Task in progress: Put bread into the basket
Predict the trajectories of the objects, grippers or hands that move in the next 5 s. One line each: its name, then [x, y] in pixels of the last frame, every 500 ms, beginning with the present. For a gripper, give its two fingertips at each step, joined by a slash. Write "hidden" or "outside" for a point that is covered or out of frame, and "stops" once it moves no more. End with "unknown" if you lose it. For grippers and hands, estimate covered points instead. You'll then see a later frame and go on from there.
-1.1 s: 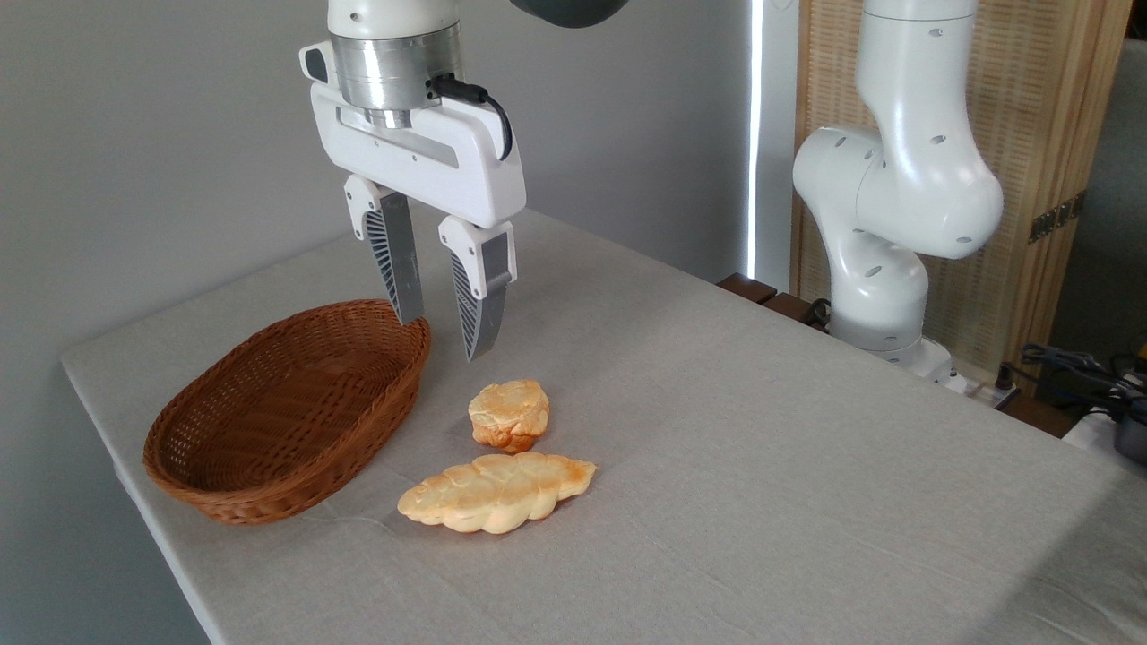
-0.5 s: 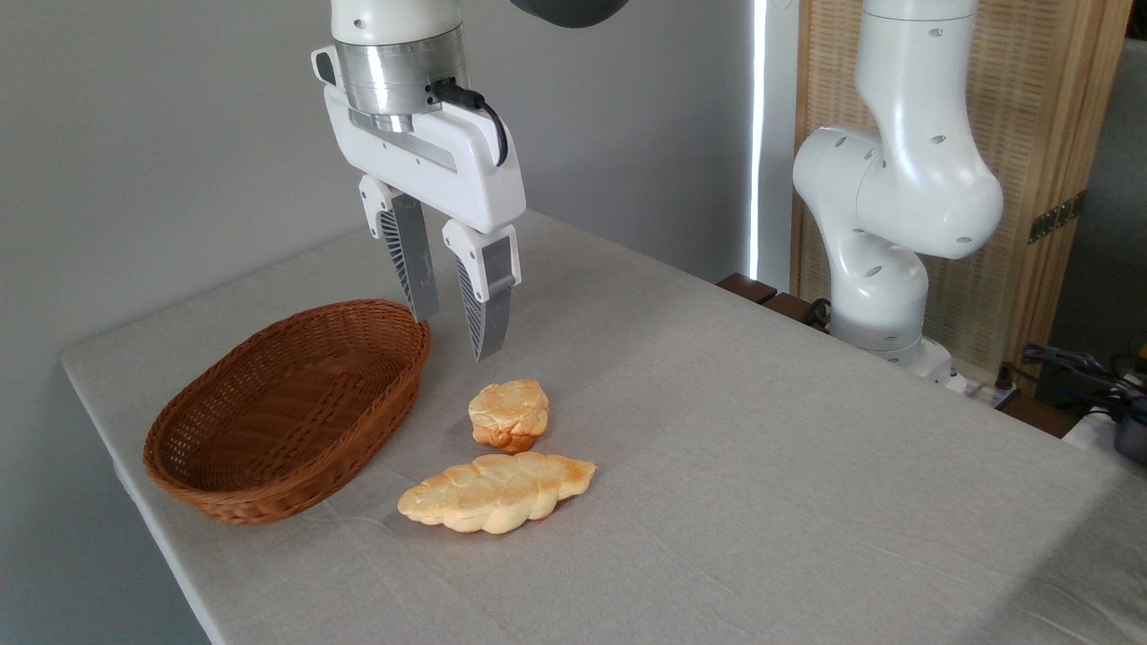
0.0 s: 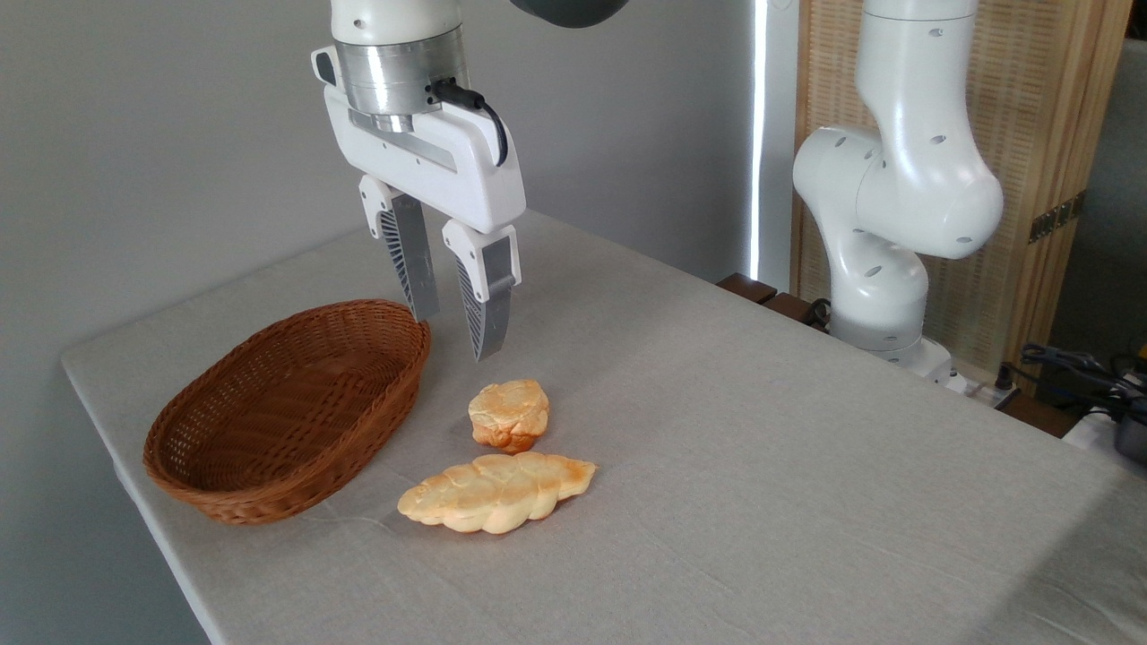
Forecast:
small round bread roll: [509, 414] [509, 414] [509, 414] [510, 415] [511, 416] [512, 416] [511, 414] [508, 411] [471, 395] [421, 393] [369, 396]
robot gripper: [423, 321]/[486, 357] [442, 343]/[502, 382] [453, 372]/[507, 417] [466, 384]/[517, 431] [480, 392]/[529, 439] [484, 393]/[526, 437] [485, 394]/[523, 434] [483, 394]/[519, 431] [448, 376]/[482, 411] [390, 363]/[431, 401] [328, 354]/[379, 393]

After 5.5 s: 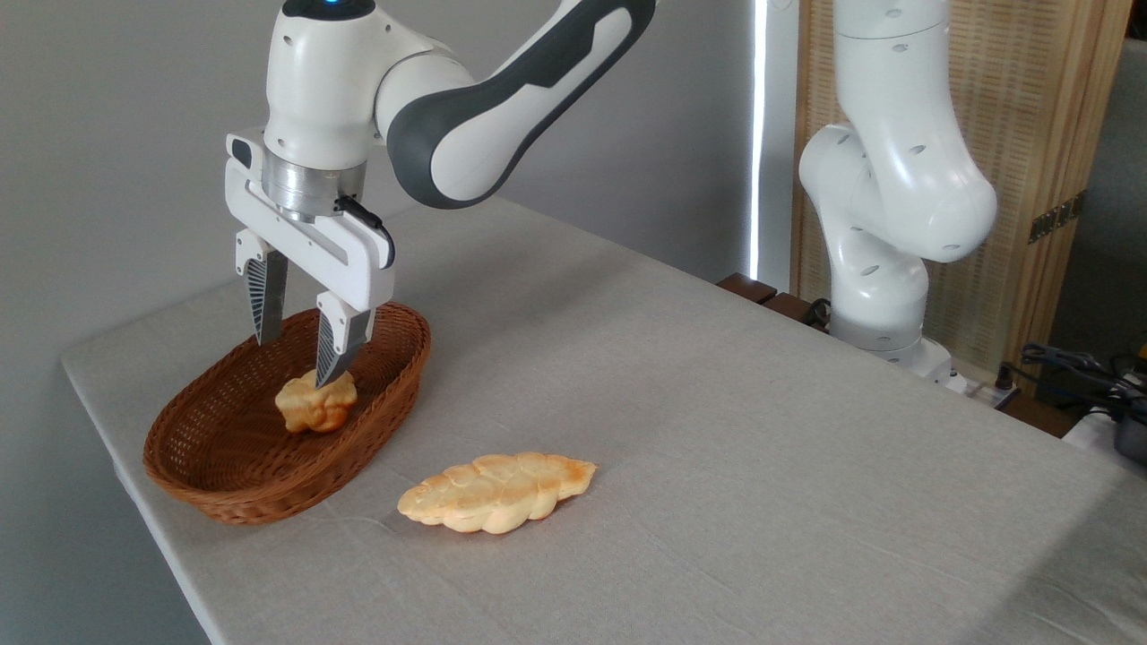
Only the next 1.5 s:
robot gripper: [267, 344]/[326, 385] [342, 337]/[400, 374] [412, 329]/[468, 369] [416, 326]/[473, 366]

